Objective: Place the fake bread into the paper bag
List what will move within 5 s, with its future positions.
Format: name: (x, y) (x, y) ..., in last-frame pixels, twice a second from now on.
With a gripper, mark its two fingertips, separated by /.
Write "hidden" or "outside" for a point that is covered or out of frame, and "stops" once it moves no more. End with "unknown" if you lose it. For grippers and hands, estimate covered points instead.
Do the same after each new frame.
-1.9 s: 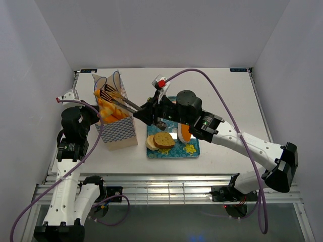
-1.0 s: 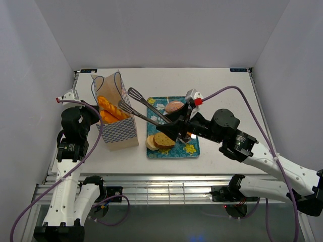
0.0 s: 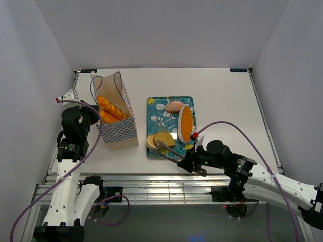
metal tongs: (178, 159) (172, 158) (171, 154) (171, 153) (171, 151) (172, 149) (172, 146) (170, 138) (169, 129) (162, 125) (145, 120)
small pale bread piece: (153, 143) (153, 143) (154, 141) (153, 140) (154, 139) (155, 136) (155, 134) (153, 129) (146, 118) (132, 115) (116, 112)
brown bread slice: (164, 140) (164, 140) (169, 136) stops
robot's right gripper: (177, 164)/(182, 159) (170, 163)/(175, 157) (170, 159)/(178, 152) (170, 159)/(179, 152) (173, 155)/(181, 149) (172, 152)/(177, 149) (172, 149)/(175, 147) (170, 140)/(172, 139) (172, 133)/(174, 131) (170, 131)/(171, 127) (149, 123)/(150, 120)

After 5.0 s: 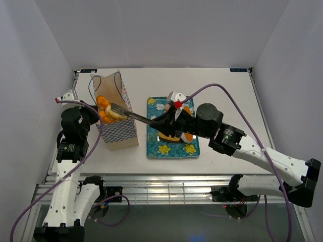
metal tongs: (145, 120) (139, 115) (137, 112) (158, 122) (177, 130) (181, 140) (179, 147) (178, 152) (177, 151) (173, 147) (168, 138)
small pale bread piece: (117, 112) (113, 107) (114, 109) hidden hidden hidden hidden hidden hidden hidden hidden
brown bread slice: (169, 135) (169, 135) (169, 135) (169, 135) (169, 135) (169, 135) (169, 135) (168, 134) (167, 134) (161, 133) (150, 122)
robot's right gripper: (150, 124)/(151, 121) (142, 119)/(144, 115) (142, 118)/(146, 112) (160, 127)/(163, 120) (179, 136)/(185, 131) (179, 144)/(187, 139) (177, 152)/(185, 146) (177, 154)/(182, 150) (178, 153)/(180, 151) (173, 149)/(175, 147) (169, 142)/(171, 141)

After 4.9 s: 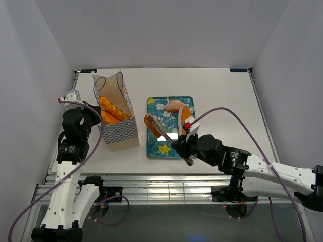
metal tongs: (170, 140) (160, 129) (143, 124) (134, 117) (135, 107) (148, 103) (176, 109) (203, 116) (214, 124) (214, 129) (213, 130)
brown bread slice: (153, 126) (137, 112) (121, 110) (113, 102) (116, 106) (121, 117) stops
robot's right gripper: (171, 144)/(173, 142) (164, 134)/(166, 132) (149, 131)/(150, 128) (139, 125)/(140, 123) (138, 111)/(142, 107) (151, 106)/(153, 102) (175, 114)/(179, 111) (205, 119)/(211, 119) (211, 126)/(219, 127) (210, 131)/(219, 132) (208, 132)/(218, 134)

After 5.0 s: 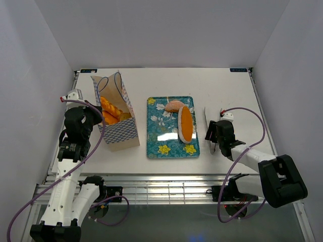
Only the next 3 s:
checkered paper bag: (117, 112) (116, 112) (113, 110) (111, 107) stops
ridged baguette: (113, 109) (112, 110) (110, 109) (109, 106) stops
orange bread roll: (110, 118) (109, 119) (106, 118) (104, 115) stops
robot's left gripper: (100, 107)/(100, 107) (100, 107)/(100, 107) (98, 104)/(98, 104) (96, 98)/(96, 98) (84, 100)/(101, 93) (81, 102)/(98, 96) (88, 112)/(105, 108)
robot's right gripper: (208, 132)/(218, 134) (205, 132)/(219, 134) (205, 132)/(219, 134) (205, 131)/(219, 134) (204, 129)/(218, 132) (203, 107)/(218, 107) (205, 109)/(221, 108)

